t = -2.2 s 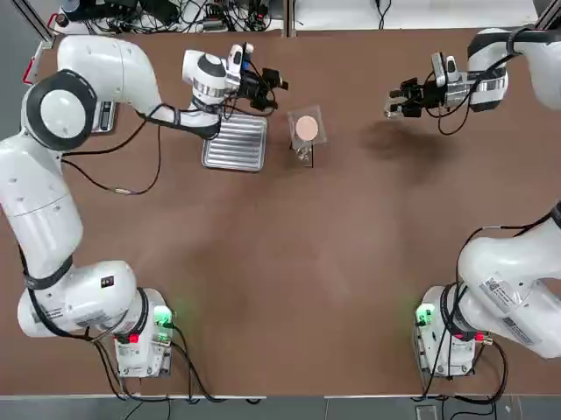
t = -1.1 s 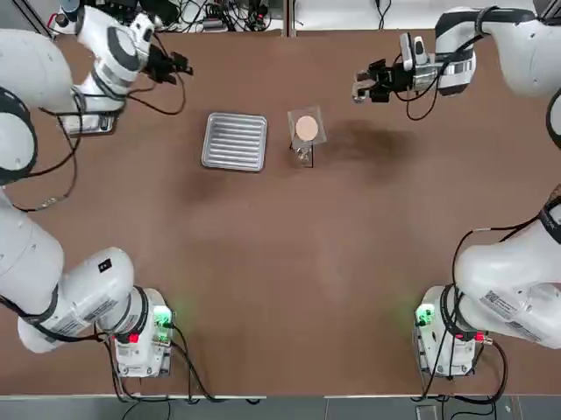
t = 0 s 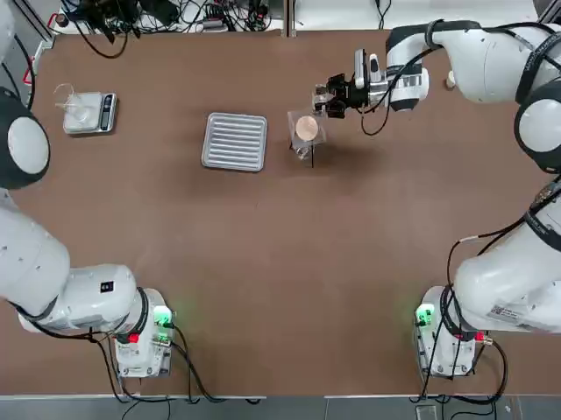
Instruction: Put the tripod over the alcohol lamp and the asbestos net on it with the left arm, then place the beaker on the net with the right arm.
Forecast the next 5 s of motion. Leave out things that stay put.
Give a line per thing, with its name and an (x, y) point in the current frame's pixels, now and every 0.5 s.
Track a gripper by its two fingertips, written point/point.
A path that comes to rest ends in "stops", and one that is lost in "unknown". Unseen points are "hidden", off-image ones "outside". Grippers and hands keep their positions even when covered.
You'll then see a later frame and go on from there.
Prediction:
small clear glass beaker: (319, 99) (315, 105) (311, 112) stops
left gripper: (139, 36)/(113, 41) (134, 28)/(108, 32) (129, 19)/(103, 24) (128, 18)/(102, 22) (127, 18)/(101, 22) (125, 21)/(98, 25) stops
right gripper: (316, 90)/(315, 106) (311, 96)/(310, 112) (307, 101)/(306, 119) (307, 102)/(305, 120) (307, 101)/(305, 119) (308, 99)/(306, 118) (310, 96)/(307, 121) (312, 96)/(309, 123) (319, 95)/(315, 121) (329, 92)/(325, 117) (346, 79)/(342, 105)

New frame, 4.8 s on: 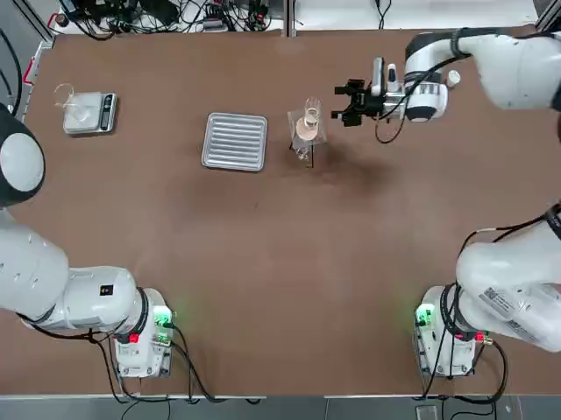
right gripper: (335, 90)/(331, 115) (363, 62)/(358, 91) (373, 44)/(366, 73) (376, 39)/(368, 66) (387, 10)/(378, 34) outside outside outside outside outside outside

